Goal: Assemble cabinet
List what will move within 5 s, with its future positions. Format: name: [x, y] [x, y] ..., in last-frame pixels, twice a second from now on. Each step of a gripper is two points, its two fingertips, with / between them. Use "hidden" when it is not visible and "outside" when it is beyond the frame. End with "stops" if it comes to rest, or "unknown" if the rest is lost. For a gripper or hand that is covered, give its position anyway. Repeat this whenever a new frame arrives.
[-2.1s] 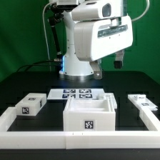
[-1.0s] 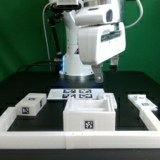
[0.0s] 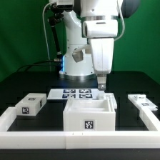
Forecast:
white cabinet body: [89, 116] [89, 116] [89, 116] [89, 116] [89, 116] [88, 115] [91, 114] [106, 115] [122, 118] [125, 119] [125, 119]
gripper: [102, 89]/[99, 82] [99, 90]/[99, 83] [99, 99]/[98, 91] [98, 108]/[98, 98] [98, 109]/[98, 101] [98, 105]/[98, 104] [98, 105]/[98, 104] [109, 106]/[109, 105] [125, 109]/[125, 108] [128, 110]/[127, 109] [129, 111]/[125, 103]

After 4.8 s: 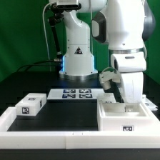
white cabinet door with handle: [142, 102] [142, 102] [142, 102] [142, 102] [142, 102] [142, 102] [143, 102] [144, 103] [145, 102] [141, 98] [130, 90]
gripper: [129, 113]/[126, 106] [130, 99]/[126, 91] [132, 92]/[129, 86] [135, 93]/[130, 86] [145, 93]/[136, 87] [146, 98]/[137, 91] [145, 105]/[136, 97] [142, 102]/[138, 99] [140, 101]/[139, 100] [138, 98]/[137, 97] [123, 87]/[122, 86]

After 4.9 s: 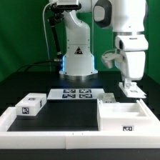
white cabinet door with handle: [132, 90] [124, 90] [126, 94] [127, 94] [126, 94] [127, 94] [127, 95] [129, 99] [131, 104] [134, 108] [135, 110]
gripper: [126, 87]/[125, 86] [119, 88]/[118, 87] [121, 91]/[120, 90] [122, 91]/[121, 90] [121, 91]/[121, 90] [121, 91]/[121, 90] [122, 92]/[121, 92] [124, 96]/[124, 95] [125, 101]/[125, 100] [127, 105]/[127, 105] [129, 108]/[129, 107]

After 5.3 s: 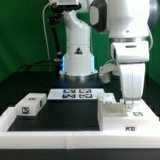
white cabinet door with handle: [108, 100] [108, 100] [108, 100] [108, 100] [108, 100] [108, 100] [108, 100] [106, 98] [105, 96] [105, 91] [107, 91]
gripper: [129, 109]/[128, 105] [129, 108]/[126, 98] [125, 91]/[124, 84] [112, 85]/[112, 79] [109, 95]/[109, 87] [108, 101]/[108, 92] [107, 100]/[108, 96] [107, 98]/[107, 97] [106, 94]/[106, 93] [105, 87]/[105, 87] [106, 87]/[106, 86]

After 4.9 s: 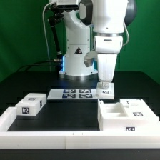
white cabinet door with handle: [105, 91] [112, 90] [110, 93] [110, 94] [110, 95] [110, 96] [111, 98] [111, 99] [112, 102] [114, 106] [115, 109]
gripper: [106, 87]/[106, 86] [113, 87]/[113, 86] [110, 89]/[110, 89] [109, 90]/[109, 89] [110, 92]/[110, 92] [110, 93]/[110, 93] [111, 94]/[111, 94] [111, 95]/[110, 94] [111, 98]/[111, 97] [113, 102]/[112, 102] [114, 106]/[114, 105]

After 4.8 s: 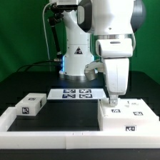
gripper: [113, 105]/[113, 104] [114, 106]/[114, 105] [115, 108]/[113, 102] [114, 103]/[113, 96] [111, 90]/[115, 86] [108, 88]/[115, 83] [102, 89]/[121, 85] [101, 89]/[126, 85] [103, 94]/[131, 90] [101, 104]/[129, 100] [101, 106]/[129, 103]

